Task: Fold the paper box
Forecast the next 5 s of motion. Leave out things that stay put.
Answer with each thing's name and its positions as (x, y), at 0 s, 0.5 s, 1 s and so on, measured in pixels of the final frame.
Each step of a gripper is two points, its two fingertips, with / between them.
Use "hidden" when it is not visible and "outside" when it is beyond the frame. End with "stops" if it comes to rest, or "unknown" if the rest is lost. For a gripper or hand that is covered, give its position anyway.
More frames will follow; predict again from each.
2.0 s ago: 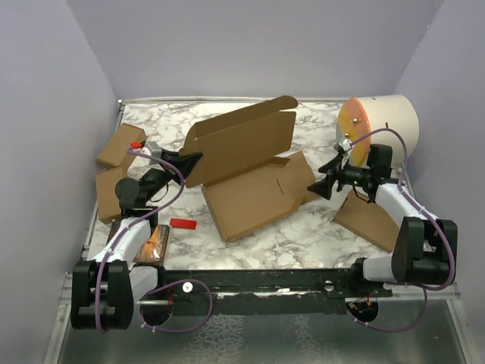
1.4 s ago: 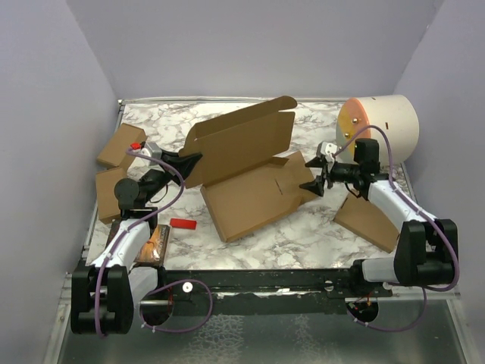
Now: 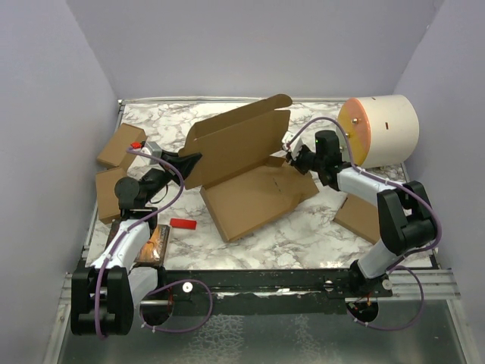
robot's left gripper: (200, 152)/(200, 152) (200, 152)/(200, 152) (200, 152)/(200, 152) (200, 151)/(200, 152) (201, 152)/(201, 152) (206, 155)/(206, 156) stops
robot's right gripper: (286, 161)/(287, 159) (291, 158)/(292, 157) (289, 151)/(290, 150) (280, 162)/(281, 161) (271, 167)/(271, 165) (263, 163)/(264, 162) (259, 161)/(260, 160) (256, 162)/(256, 161) (261, 170)/(262, 168) (287, 173)/(293, 158) (312, 172)/(314, 170)

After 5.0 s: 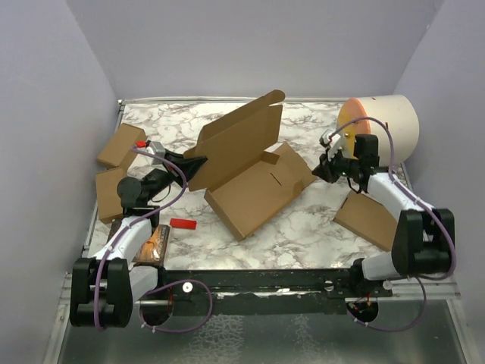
robot's right gripper: (312, 172)/(314, 170) (301, 184)/(302, 183) (291, 195)/(291, 194) (294, 183)/(295, 178) (308, 198)/(309, 177) (300, 206)/(301, 184) (292, 206)/(292, 191) (290, 204)/(289, 198) (290, 206)/(289, 202) (292, 209)/(288, 201) (305, 184)/(305, 168)

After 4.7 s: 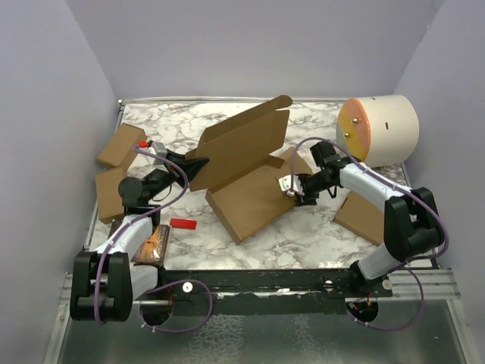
brown cardboard box with lid: (249, 168) (251, 169) (253, 170) (255, 174) (256, 178) (258, 179) (257, 173) (257, 162) (260, 159) (261, 163) (261, 166)
robot's left gripper: (208, 156)/(208, 157) (208, 157)/(208, 157) (210, 163)/(210, 163) (212, 166)/(212, 167) (212, 167)/(212, 167) (212, 168)/(212, 168) (210, 164)/(211, 164) (211, 148)/(211, 149) (218, 147)/(218, 147) (221, 152)/(221, 152) (220, 152)/(221, 152)
robot's right gripper: (296, 205)/(291, 190) (301, 171)/(308, 156) (301, 161)/(314, 149) (305, 168)/(317, 155) (304, 177)/(315, 168) (306, 177)/(308, 175) (306, 170)/(306, 170) (297, 153)/(298, 152) (295, 151)/(296, 150) (293, 159)/(295, 157) (293, 167)/(298, 163)

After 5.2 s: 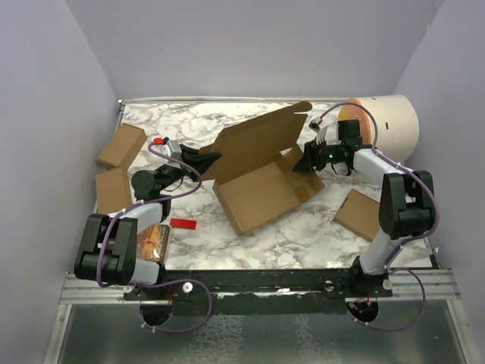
robot's right gripper: (293, 169)/(300, 165) (291, 170)/(297, 163) (289, 170)/(292, 167) (289, 170)/(290, 170) (290, 171)/(292, 171) (289, 174)/(293, 173) (289, 180)/(292, 178) (288, 176)/(291, 174) (290, 177)/(291, 177) stops

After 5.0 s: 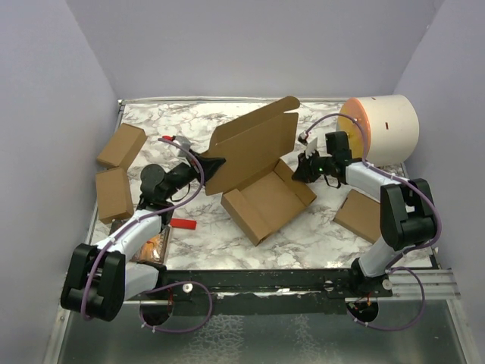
brown cardboard box with lid: (259, 170) (259, 171) (259, 171) (259, 171) (258, 172) (251, 173) (250, 169) (251, 164) (248, 161) (243, 159) (236, 153)
robot's left gripper: (225, 158)/(225, 158) (226, 159)/(227, 159) (226, 159)/(227, 160) (226, 160)/(227, 160) (221, 156)/(226, 159) (195, 163)/(213, 163) (186, 197)/(202, 190) (205, 219)/(216, 210) (219, 216)/(230, 209) (222, 212)/(233, 206) (219, 210)/(228, 206)
robot's right gripper: (292, 177)/(294, 176) (289, 180)/(292, 177) (289, 183)/(291, 180) (289, 180)/(291, 178) (292, 179)/(294, 178) (294, 178)/(296, 177) (297, 175)/(298, 174) (301, 157)/(302, 156) (298, 151)/(299, 150) (291, 146)/(292, 144) (286, 140)/(287, 138)

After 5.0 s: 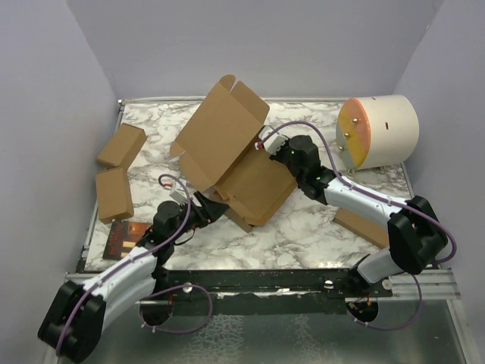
robot's left gripper: (219, 210)/(228, 206) (215, 221)/(223, 217) (224, 211)/(233, 208) (231, 205)/(238, 205) (232, 204)/(240, 204) (232, 207)/(241, 205) (233, 211)/(242, 208) (232, 207)/(241, 206) (233, 200)/(240, 198) (233, 201)/(243, 197) (231, 205)/(241, 200)

